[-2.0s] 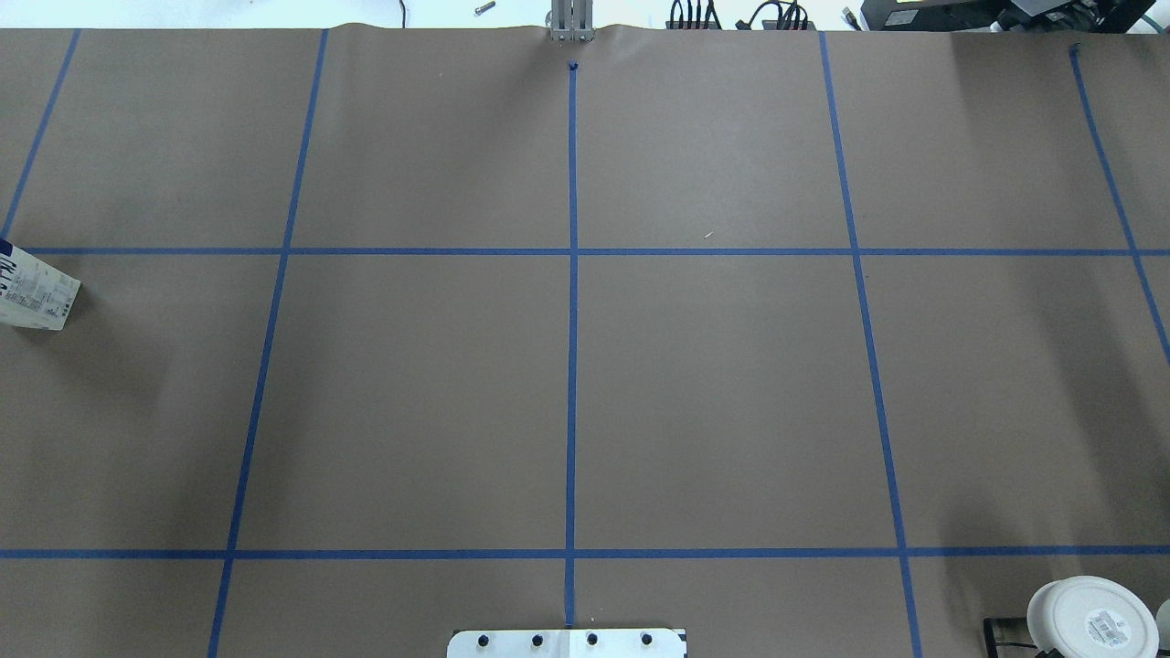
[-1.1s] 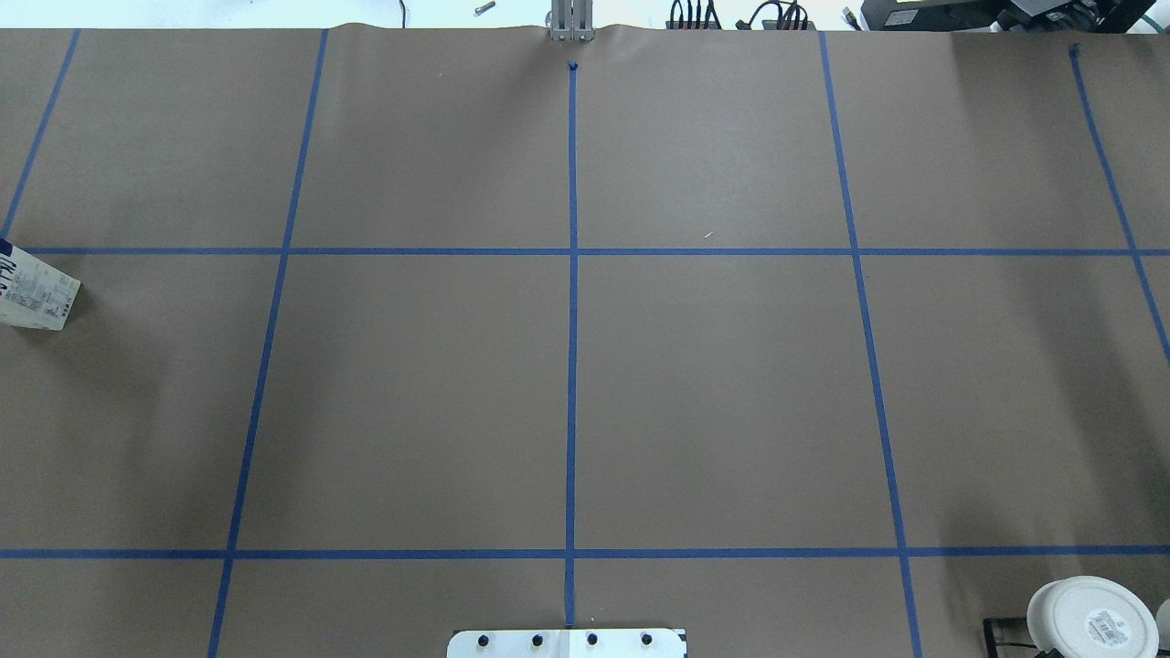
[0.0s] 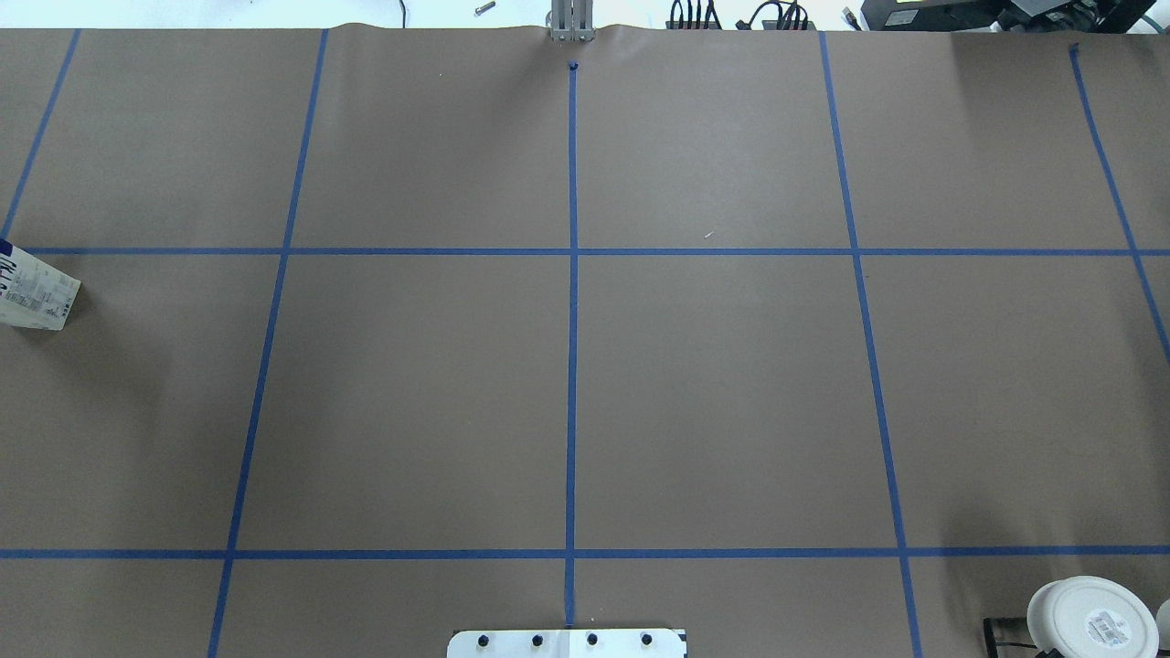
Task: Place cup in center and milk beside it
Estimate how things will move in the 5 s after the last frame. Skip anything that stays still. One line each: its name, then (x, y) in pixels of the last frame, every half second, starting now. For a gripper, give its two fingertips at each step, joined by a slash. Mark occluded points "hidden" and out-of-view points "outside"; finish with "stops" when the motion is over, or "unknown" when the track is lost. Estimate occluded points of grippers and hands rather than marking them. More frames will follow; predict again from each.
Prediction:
white mug: hidden hidden hidden hidden hidden hidden hidden (1110, 222) (985, 186) (842, 202) (684, 259)
right gripper: outside outside outside outside outside outside outside outside (980, 164)/(991, 174) (881, 200)/(892, 210) (704, 264)/(717, 275)

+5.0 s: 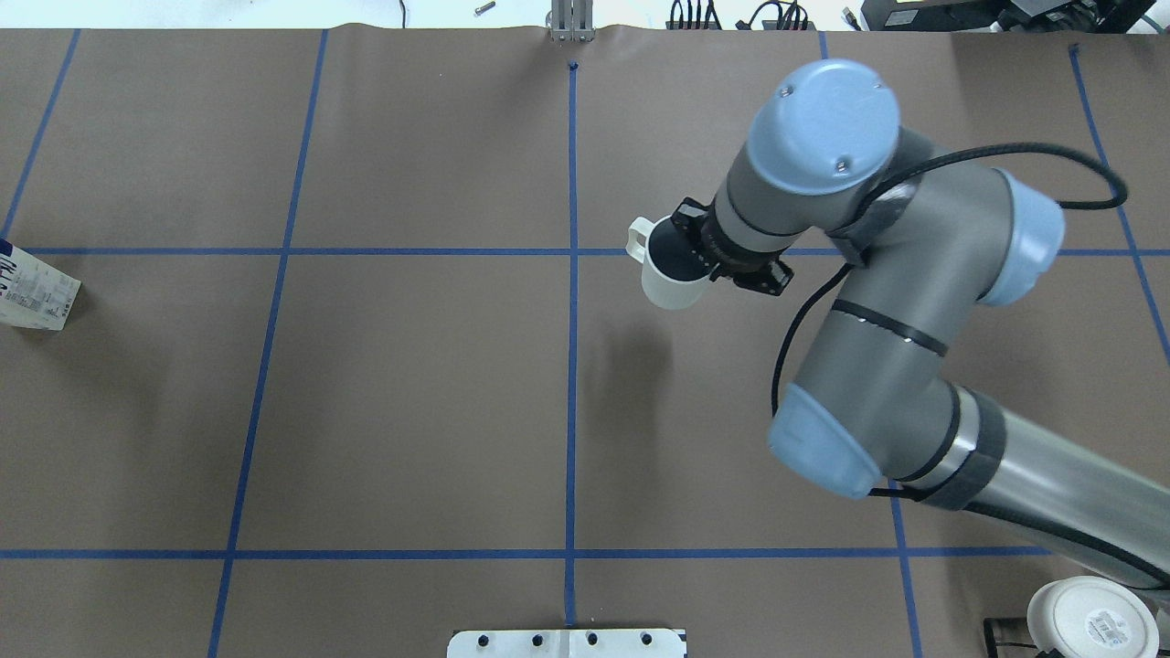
white mug: (673, 263) (595, 307) (563, 340) (566, 346) (569, 351) stops
right gripper: (691, 269)/(704, 280) (606, 316)/(617, 327) (574, 351)/(585, 362) (577, 357)/(588, 368) (580, 362)/(591, 373) (594, 317)/(631, 343) (686, 205)/(773, 251) (918, 140)/(1011, 150) outside outside outside

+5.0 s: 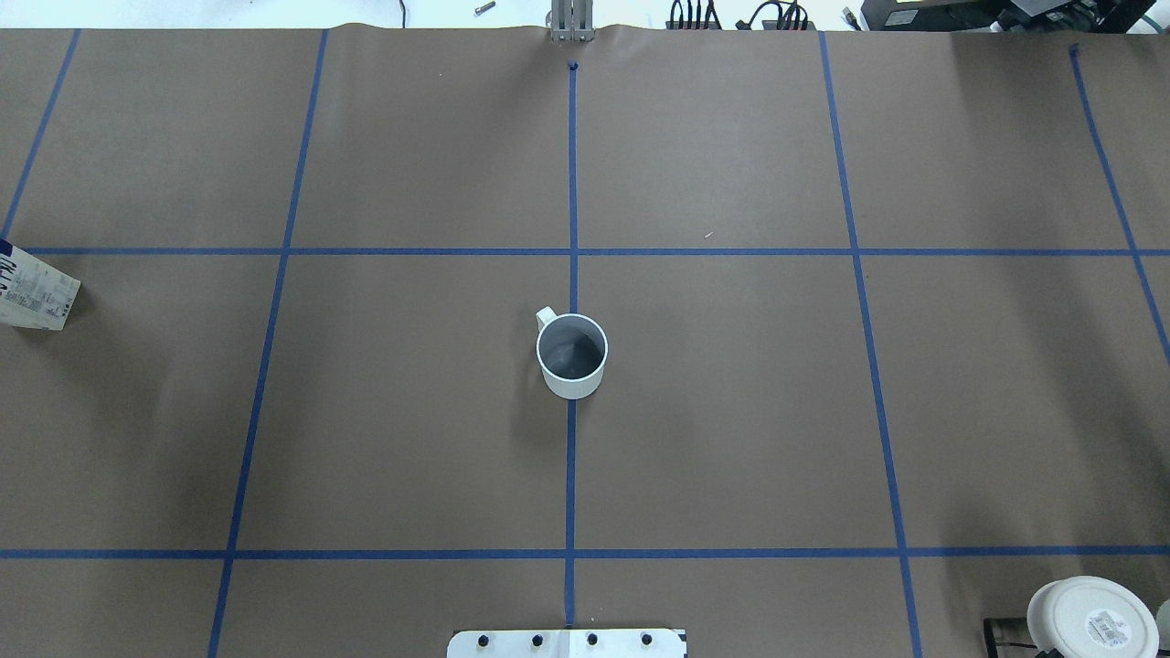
blue and white milk carton: (26, 287) (26, 287) (26, 287) (26, 287) (26, 285) (28, 284) (30, 282) (36, 257) (130, 235) (306, 281) (411, 319)
left gripper: outside outside outside outside outside outside outside outside (77, 190)/(132, 185) (246, 236)/(304, 231) (363, 277)/(421, 272)

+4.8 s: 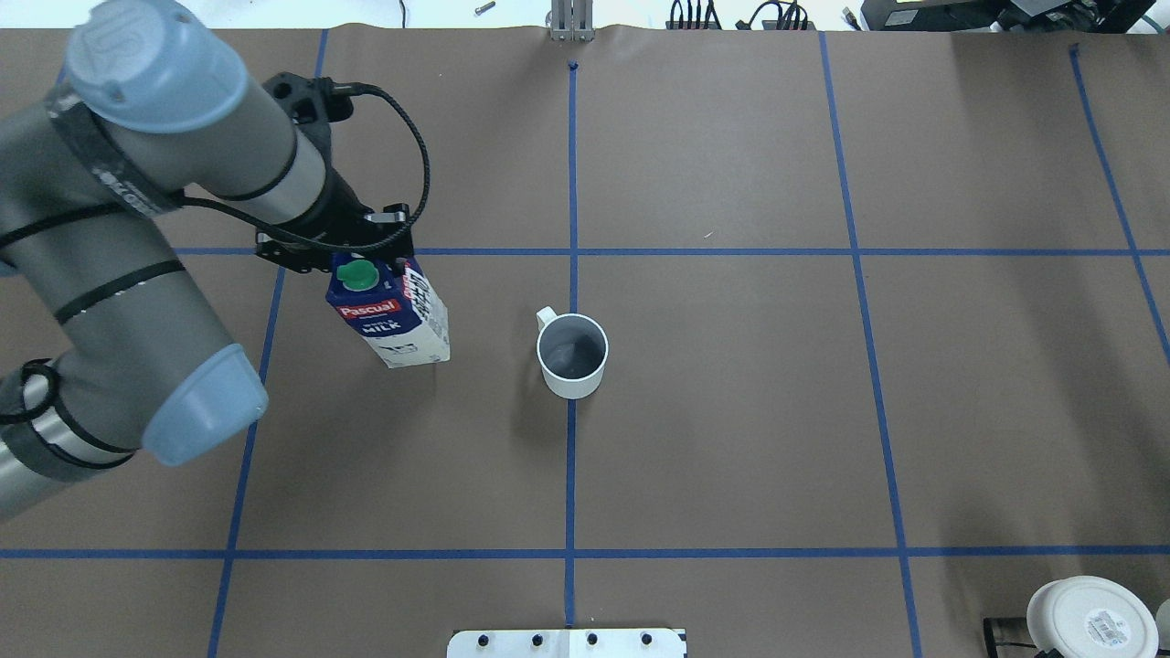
blue and white milk carton: (389, 309) (435, 331) (466, 349) (475, 352) stops
left gripper: (338, 265)/(397, 260) (390, 291)/(447, 285) (424, 311)/(481, 306) (407, 315)/(499, 302) (364, 295)/(474, 283) (288, 237)/(368, 245) (116, 162)/(151, 181) outside outside outside outside

